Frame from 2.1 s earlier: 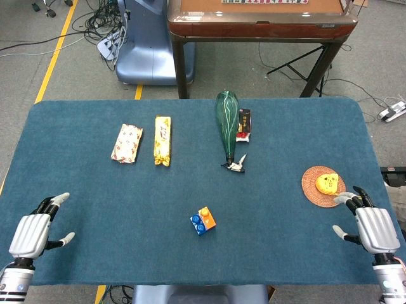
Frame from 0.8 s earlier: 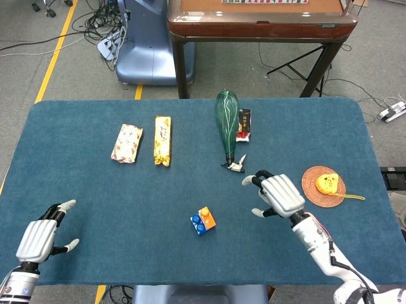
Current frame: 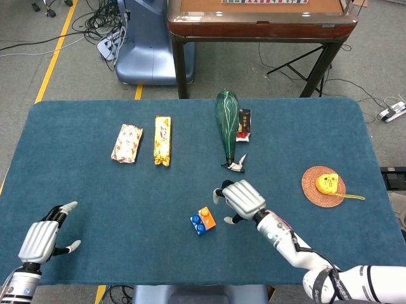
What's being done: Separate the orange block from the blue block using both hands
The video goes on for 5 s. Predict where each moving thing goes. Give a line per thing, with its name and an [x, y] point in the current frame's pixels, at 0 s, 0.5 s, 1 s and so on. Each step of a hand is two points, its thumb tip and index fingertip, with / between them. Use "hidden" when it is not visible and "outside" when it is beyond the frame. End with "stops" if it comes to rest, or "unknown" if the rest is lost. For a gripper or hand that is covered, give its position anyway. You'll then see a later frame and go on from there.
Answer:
orange block: [207, 218] [207, 218] [207, 218] [207, 218] [207, 218] [207, 218] [207, 217] [207, 215] [210, 204] [208, 186] [204, 177]
blue block: [202, 222] [202, 222] [202, 222] [202, 222] [202, 222] [202, 222] [202, 222] [203, 220] [204, 209] [201, 189] [197, 179]
left robot hand: [80, 241]/[77, 203] [80, 242]/[77, 204] [80, 243]/[77, 204] [81, 243]/[77, 205] [81, 243]/[77, 205] [80, 244]/[77, 206] [81, 245]/[78, 207] [82, 245]/[79, 207] [95, 236]/[92, 198] [120, 223]/[119, 185] [151, 216]/[149, 174]
right robot hand: [225, 219]/[216, 203] [216, 219]/[207, 204] [213, 218]/[204, 205] [212, 218]/[204, 205] [209, 218]/[200, 206] [206, 218]/[199, 208] [207, 217]/[200, 208] [206, 216]/[200, 207] [209, 205]/[204, 194] [207, 187]/[202, 175] [202, 178]/[199, 166]

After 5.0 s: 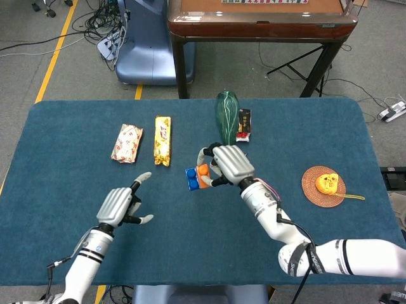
orange block: [204, 176] [200, 175] [195, 181] [191, 182] [188, 184] [188, 184] [188, 184] [198, 181] [218, 190] [213, 165] [213, 165]
blue block: [197, 178] [193, 178] [188, 183] [185, 185] [182, 187] [181, 187] [181, 189] [180, 194] [175, 199] [168, 202] [168, 202]
left robot hand: [153, 216]/[151, 174] [175, 206]/[164, 161] [180, 205]/[170, 167] [187, 203]/[177, 170] [186, 200]/[176, 171] [186, 200]/[177, 177] [186, 201]/[178, 178] [181, 206]/[174, 184] [175, 211]/[167, 179] [157, 205]/[143, 165] [110, 204]/[105, 165]
right robot hand: [202, 177]/[199, 165] [199, 177]/[195, 165] [192, 182]/[189, 170] [189, 184]/[185, 172] [186, 186]/[182, 174] [186, 186]/[182, 174] [185, 184]/[182, 172] [197, 182]/[193, 171] [211, 199]/[207, 183] [233, 191]/[228, 167] [280, 198]/[277, 173]

